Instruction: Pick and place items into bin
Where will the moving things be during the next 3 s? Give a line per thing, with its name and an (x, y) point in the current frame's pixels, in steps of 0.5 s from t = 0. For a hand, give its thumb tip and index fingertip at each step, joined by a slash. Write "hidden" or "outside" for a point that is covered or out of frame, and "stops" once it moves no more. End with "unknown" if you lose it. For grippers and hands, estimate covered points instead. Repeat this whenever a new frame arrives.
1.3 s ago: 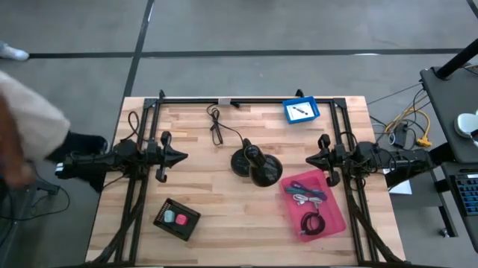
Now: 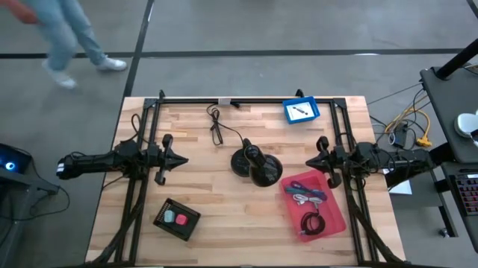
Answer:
human hand: (37, 20)/(33, 23) (104, 20)/(100, 24) (192, 12)/(188, 17) (213, 16)/(209, 19) (252, 25)/(248, 26) (277, 39)/(274, 40) (281, 60)/(278, 63)

